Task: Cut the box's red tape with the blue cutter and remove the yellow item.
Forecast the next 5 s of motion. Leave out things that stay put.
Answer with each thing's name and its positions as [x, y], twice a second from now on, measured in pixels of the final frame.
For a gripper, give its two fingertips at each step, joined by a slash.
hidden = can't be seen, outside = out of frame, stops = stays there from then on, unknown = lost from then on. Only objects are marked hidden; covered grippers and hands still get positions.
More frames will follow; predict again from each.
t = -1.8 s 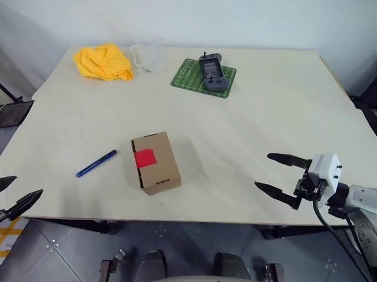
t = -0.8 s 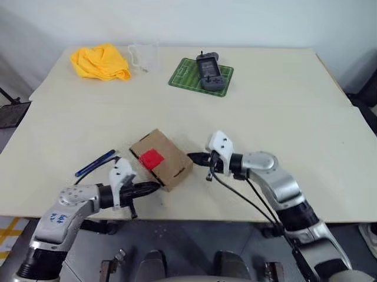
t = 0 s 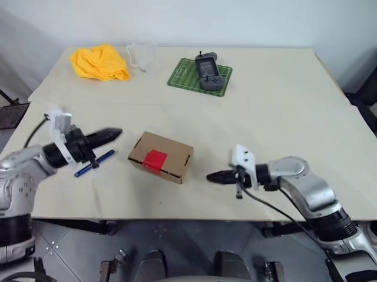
cardboard box with red tape: [161, 157] [158, 158] [163, 164] [186, 174] [197, 179] [193, 177] [204, 168] [205, 167] stops
blue cutter: [95, 163] [92, 164] hidden [107, 169] stops
left gripper: [122, 129]/[123, 131] [145, 125]/[146, 127] [152, 146]/[153, 148] [167, 165]/[167, 167] [168, 167]/[169, 169] [173, 180]/[173, 182] [187, 177]/[187, 179] [147, 151]/[152, 158] [36, 187]/[57, 198] [53, 174]/[80, 184] [82, 172]/[107, 178]
right gripper: [207, 176]/[207, 178] [182, 185]/[182, 186] [188, 169]/[188, 170] [210, 146]/[210, 148] [239, 147]/[239, 149] [213, 178]/[213, 180] [214, 150]/[214, 152] [236, 129]/[234, 133] [234, 138]/[232, 172] [238, 143]/[236, 185] [239, 149]/[238, 191]

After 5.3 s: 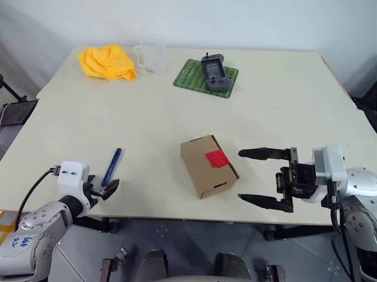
cardboard box with red tape: [210, 167] [210, 167] [210, 167] [211, 167] [214, 166] [218, 166] [221, 165] stops
blue cutter: [111, 167] [111, 169] [115, 168] [152, 184] [184, 196] [197, 199] [211, 203] stops
left gripper: [95, 175]/[119, 179] [105, 179]/[110, 180] [108, 177]/[112, 179] [142, 185]/[143, 190] [171, 193]/[171, 198] [183, 197]/[183, 202] [194, 201]/[195, 206] stops
right gripper: [238, 153]/[237, 195] [241, 152]/[239, 193] [239, 152]/[237, 192] [242, 164]/[241, 203] [238, 180]/[238, 211] [228, 191]/[228, 209] [218, 203]/[218, 207] [216, 202]/[216, 206] [214, 200]/[214, 205] [211, 200]/[210, 204] [227, 197]/[225, 205]

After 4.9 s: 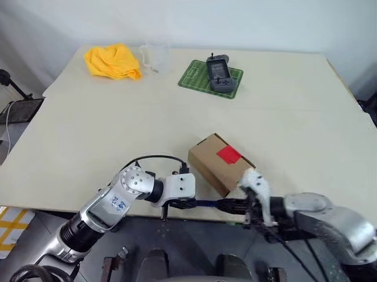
blue cutter: [211, 204] [223, 197] [238, 186] [241, 184] [242, 184] [252, 179] [266, 172] [268, 162] [269, 152] [266, 143] [258, 150]
left gripper: [196, 201]/[196, 206] [208, 190]/[206, 197] [222, 178]/[220, 186] [222, 177]/[221, 184] [220, 176]/[218, 183] [205, 165]/[205, 177] [180, 147]/[183, 168] [193, 148]/[195, 162] [206, 149]/[206, 156] [214, 149]/[214, 151] [217, 152]/[217, 153]
right gripper: [216, 202]/[216, 206] [250, 186]/[246, 201] [246, 183]/[240, 196] [232, 182]/[228, 190] [229, 180]/[226, 185] [240, 175]/[239, 180] [259, 168]/[258, 172] [261, 158]/[259, 163] [262, 148]/[260, 154] [260, 138]/[257, 145] [246, 145]/[244, 150]

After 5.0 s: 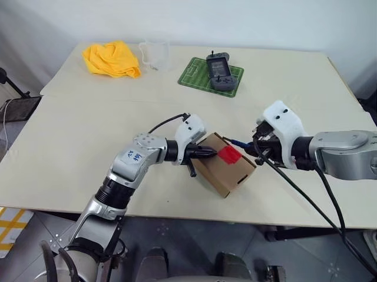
cardboard box with red tape: [221, 165] [222, 165] [224, 166] [223, 167] [222, 166] [221, 166] [221, 166] [221, 166] [217, 167] [206, 169] [208, 168]
blue cutter: [258, 150] [258, 154] [267, 164] [278, 170] [289, 162] [298, 157] [297, 159] stops
left gripper: [217, 152]/[217, 153] [217, 153]/[217, 154] [219, 154]/[219, 156] [211, 152]/[211, 154] [192, 145]/[192, 147] [176, 147]/[176, 149] [183, 159]/[183, 160] [189, 170]/[189, 172] [194, 175]/[194, 177] [183, 170]/[183, 172] [185, 175]/[185, 176]
right gripper: [246, 145]/[244, 150] [248, 150]/[246, 155] [258, 159]/[256, 165] [272, 165]/[270, 171] [287, 159]/[284, 164] [299, 156]/[295, 160] [280, 158]/[277, 162] [261, 161]/[260, 163] [244, 175]/[244, 177] [226, 185]/[226, 187] [233, 174]/[233, 176]

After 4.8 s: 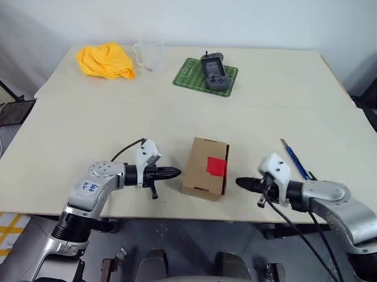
cardboard box with red tape: [206, 169] [211, 168] [211, 168] [211, 168] [211, 168] [214, 168] [218, 168] [220, 168] [220, 168] [213, 169] [208, 170]
left gripper: [181, 171]/[181, 173] [191, 180]/[191, 182] [199, 159]/[199, 161] [208, 159]/[208, 161] [211, 160]/[211, 162] [212, 161]/[212, 163] [213, 162]/[213, 164] [212, 162]/[212, 164] [206, 160]/[206, 162] [204, 159]/[204, 161] [203, 159]/[203, 161]
right gripper: [236, 180]/[236, 182] [229, 166]/[229, 169] [261, 160]/[251, 172] [250, 157]/[235, 166] [244, 158]/[228, 166] [248, 156]/[230, 165] [253, 154]/[234, 164] [262, 157]/[243, 163] [242, 156]/[235, 160] [228, 166]/[224, 168] [222, 171]/[219, 173]

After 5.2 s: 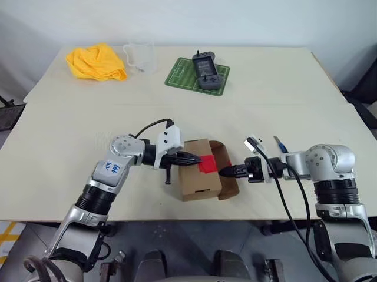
cardboard box with red tape: [207, 170] [207, 170] [222, 162] [235, 154] [236, 153] [237, 153] [237, 152] [238, 149] [237, 150] [236, 157] [239, 153]
left gripper: [202, 160]/[202, 162] [193, 162]/[193, 164] [200, 161]/[200, 163] [205, 163]/[205, 165] [205, 165]/[205, 166] [206, 166]/[206, 168] [205, 152]/[205, 153] [223, 155]/[223, 156] [204, 158]/[204, 160] [195, 168]/[195, 170] [183, 161]/[186, 170]
right gripper: [221, 170]/[218, 173] [221, 172]/[219, 175] [239, 161]/[236, 163] [250, 149]/[248, 152] [250, 148]/[248, 150] [249, 146]/[247, 148] [257, 142]/[255, 143] [258, 139]/[256, 140] [267, 139]/[266, 141] [267, 149]/[265, 151] [281, 134]/[266, 144]

